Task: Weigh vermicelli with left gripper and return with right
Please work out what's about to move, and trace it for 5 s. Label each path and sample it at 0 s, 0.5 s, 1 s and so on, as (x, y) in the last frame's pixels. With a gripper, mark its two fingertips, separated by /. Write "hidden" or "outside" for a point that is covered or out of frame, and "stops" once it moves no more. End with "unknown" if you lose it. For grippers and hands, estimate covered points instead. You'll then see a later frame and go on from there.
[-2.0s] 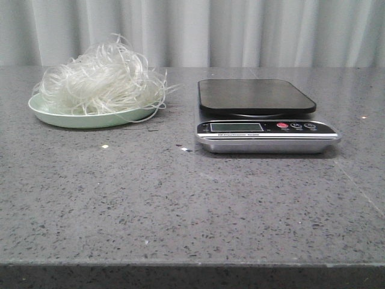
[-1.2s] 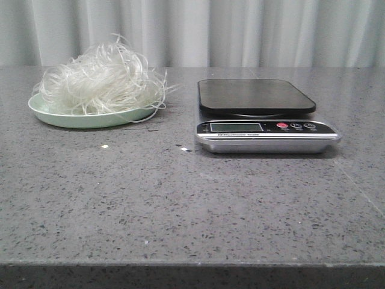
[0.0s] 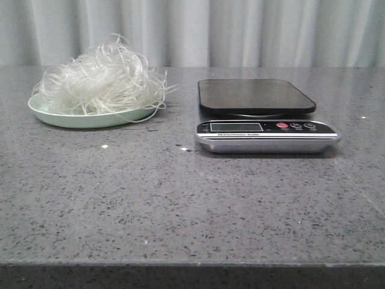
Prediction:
white vermicelli bundle: (103, 81) (103, 81) (103, 81) (104, 82) (105, 82) (116, 70) (171, 6) (248, 33) (251, 59) (248, 62) (245, 64)
left gripper: outside outside (6, 28)/(48, 20) (29, 45)/(61, 38) (51, 63)/(74, 57) (70, 76)/(85, 72) outside outside (232, 25)/(249, 19) (219, 26)/(244, 16) (205, 27)/(239, 13)

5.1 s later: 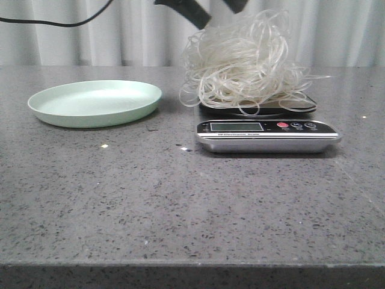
right gripper: outside outside outside outside outside outside outside outside (220, 48)/(268, 41) (221, 43)/(257, 38) (222, 38)/(246, 36)

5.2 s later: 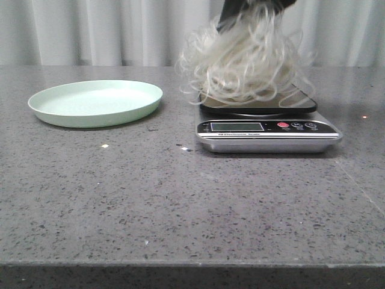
white vermicelli bundle: (244, 58) (197, 62) (149, 67) (101, 72) (100, 76) (99, 80) stops
right gripper: (223, 36)/(242, 35) (174, 38)/(193, 37) (125, 41)/(145, 39) (76, 43)/(96, 41) (71, 43)/(102, 43) (72, 39)/(112, 41) outside outside outside outside outside

